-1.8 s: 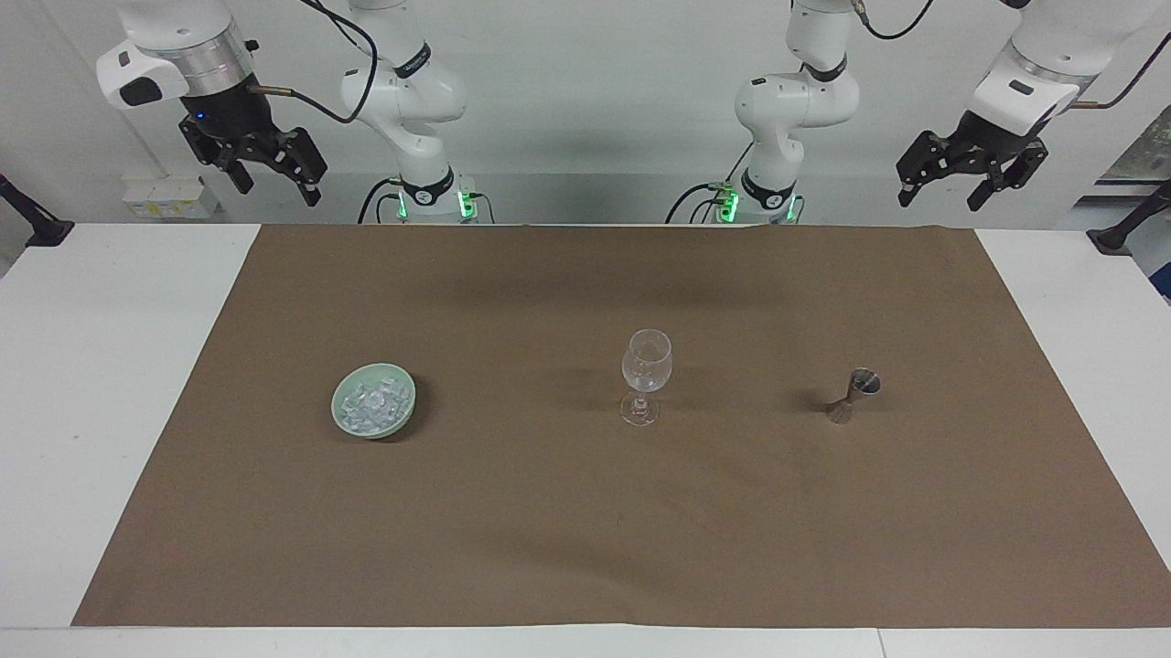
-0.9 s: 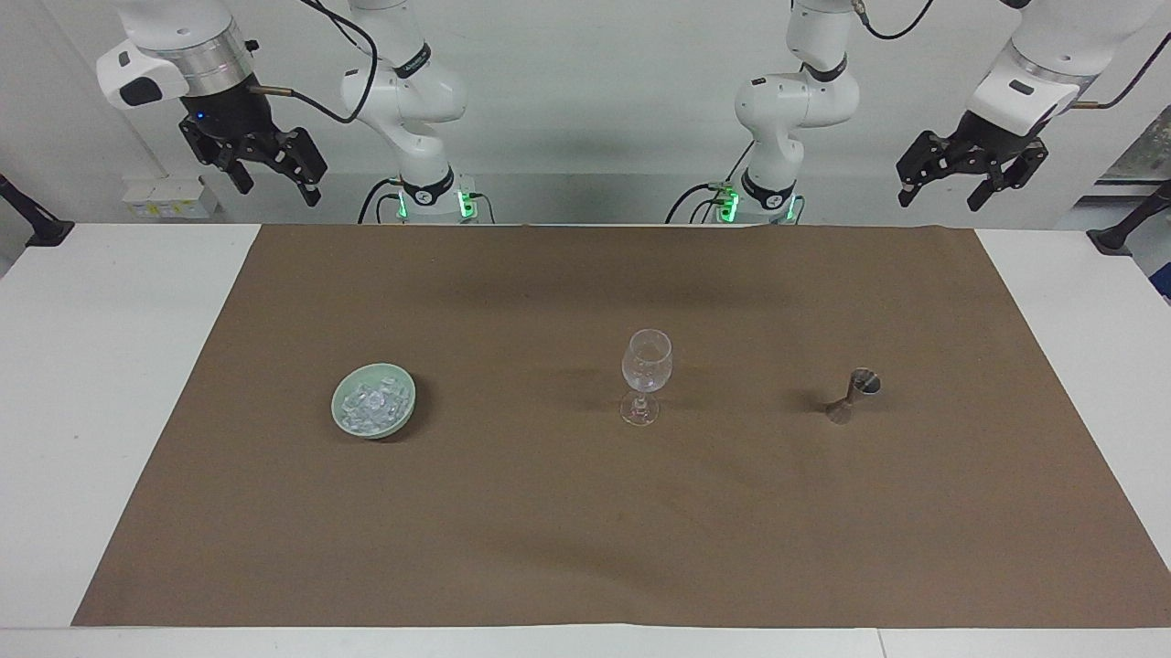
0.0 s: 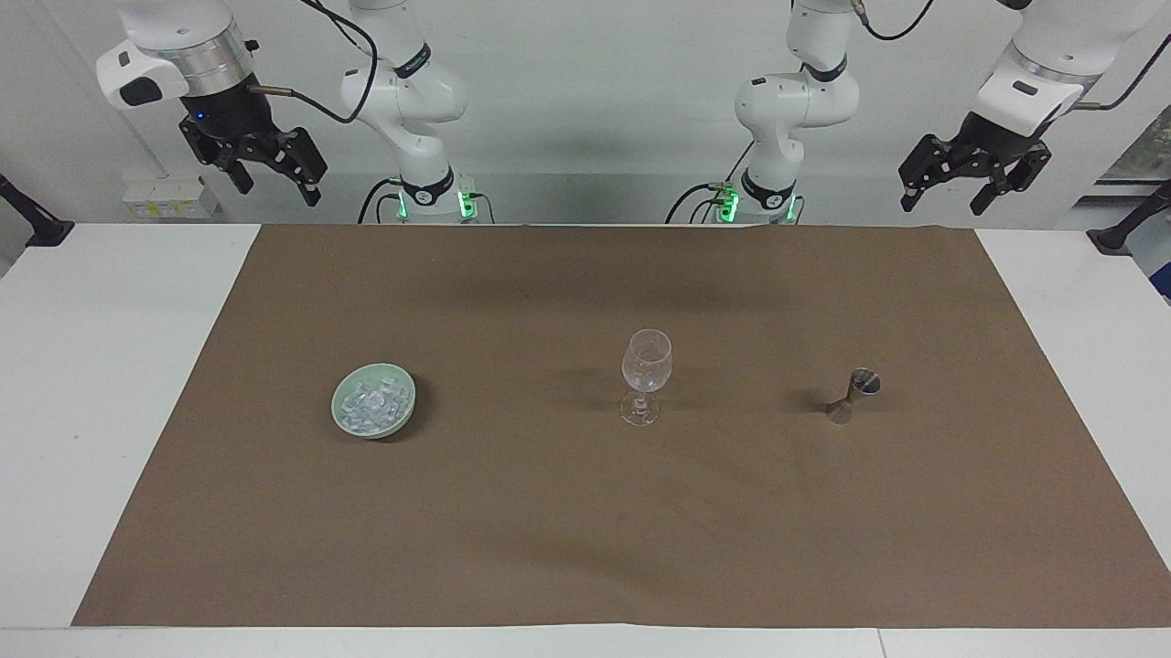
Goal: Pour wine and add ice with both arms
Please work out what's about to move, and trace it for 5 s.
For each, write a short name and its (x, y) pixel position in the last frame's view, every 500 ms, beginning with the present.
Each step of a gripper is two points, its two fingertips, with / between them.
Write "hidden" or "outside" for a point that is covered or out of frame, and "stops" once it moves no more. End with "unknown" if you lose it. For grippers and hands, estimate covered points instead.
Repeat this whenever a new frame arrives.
right gripper: (906, 208)/(977, 214) (907, 242)/(977, 244) (916, 274)/(984, 273) (933, 281)/(946, 298) (943, 287)/(934, 322) (931, 298)/(932, 344) (928, 315)/(934, 367) (929, 321)/(935, 375) (930, 329)/(936, 383) (922, 347)/(928, 400) (895, 367)/(908, 420)

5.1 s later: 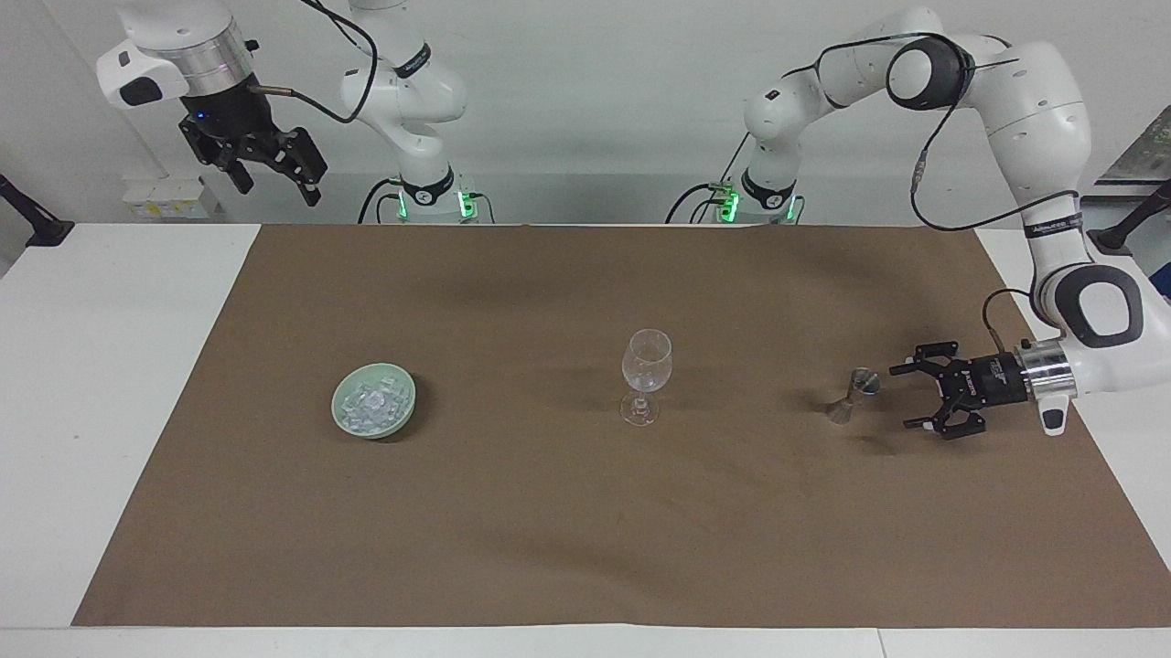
right gripper: (889, 371)/(904, 424) (876, 377)/(891, 430) (868, 377)/(882, 431) (857, 377)/(872, 431) (852, 377)/(866, 431) (846, 385)/(860, 427) (843, 393)/(854, 422) (846, 399)/(853, 416) (848, 400)/(854, 414) stops

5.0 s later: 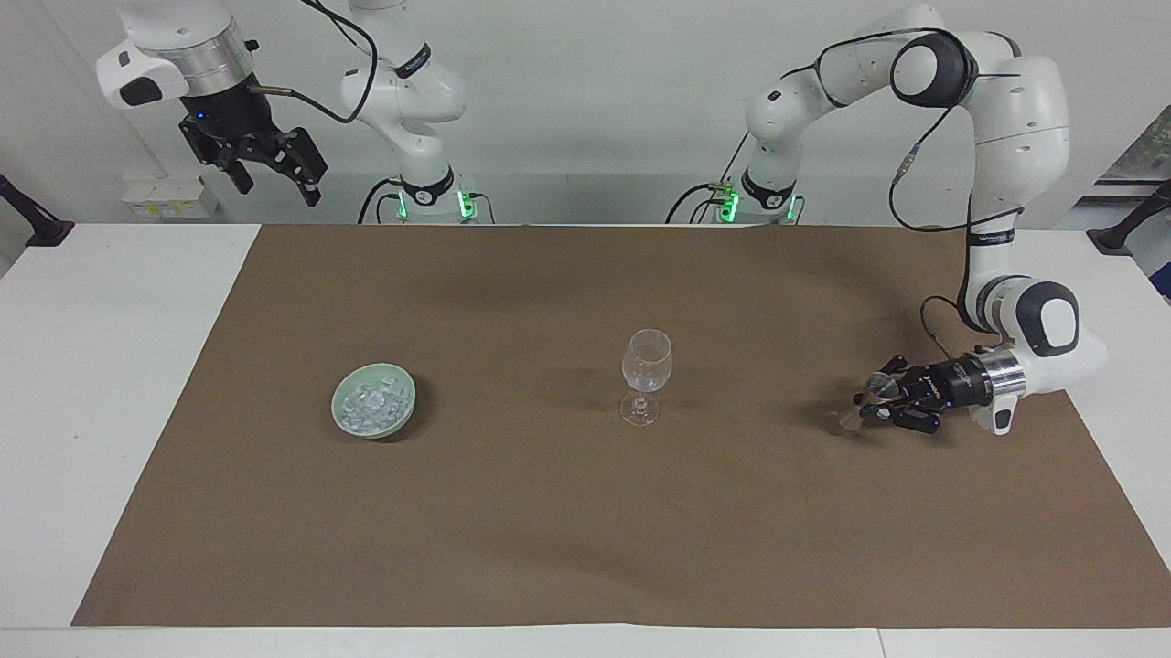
metal jigger: (865, 400) (869, 396) (863, 380) (839, 364) (808, 347) (774, 328) (756, 324) (739, 326) (720, 324) (706, 322) (702, 324)
right gripper: (854, 397)/(860, 411) (858, 395)/(863, 407) (850, 380)/(855, 392) (827, 364)/(832, 377) (797, 347)/(801, 361) (764, 328)/(768, 343) (749, 324)/(752, 338) (732, 328)/(734, 343) (713, 325)/(715, 339) (701, 324)/(703, 337) (700, 325)/(701, 338)

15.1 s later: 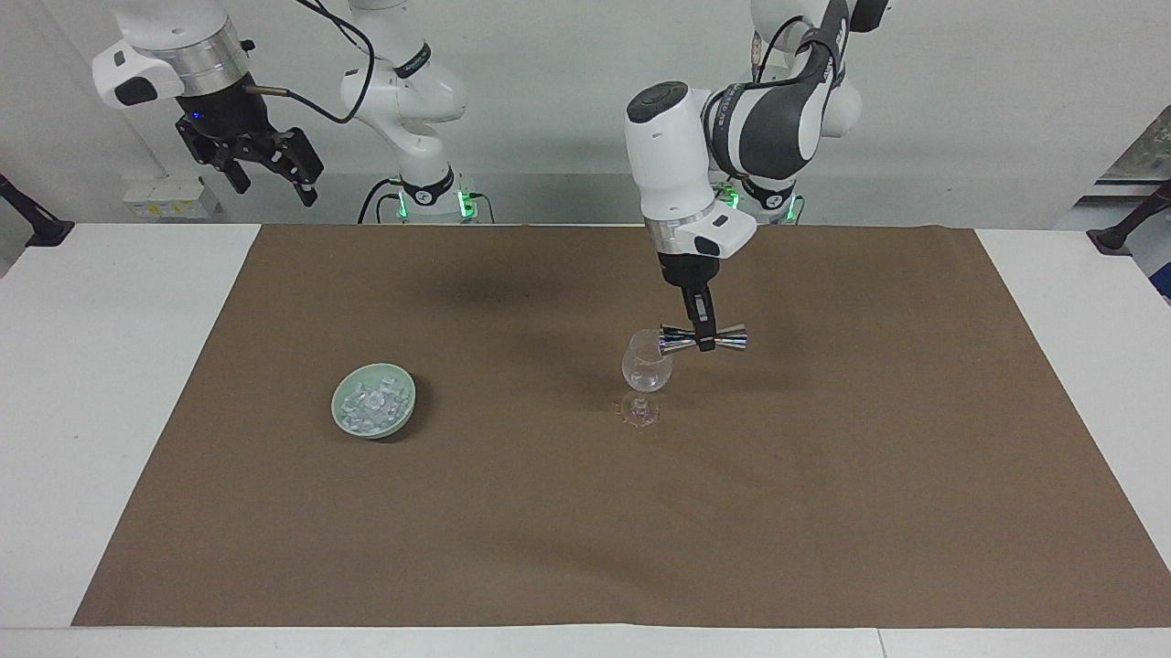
metal jigger: (703, 338) (704, 340) (697, 319) (733, 300) (782, 310) (811, 321) (821, 337) (826, 345) (831, 351) (831, 356) (833, 361)
left gripper: (241, 190)/(309, 203) (241, 190)/(309, 203) (241, 190)/(309, 203) (241, 190)/(309, 203) (241, 193)/(309, 206) (238, 203)/(306, 216) (241, 217)/(309, 230) (251, 251)/(318, 263) (273, 304)/(337, 316) (294, 338)/(353, 349) (321, 358)/(378, 367)
right gripper: (704, 336)/(706, 351) (706, 338)/(708, 351) (700, 317)/(700, 332) (735, 300)/(737, 315) (782, 311)/(784, 326) (809, 322)/(811, 337) (817, 337)/(820, 352) (819, 345)/(822, 359) (822, 349)/(826, 364) (822, 353)/(826, 368) (824, 359)/(828, 372)

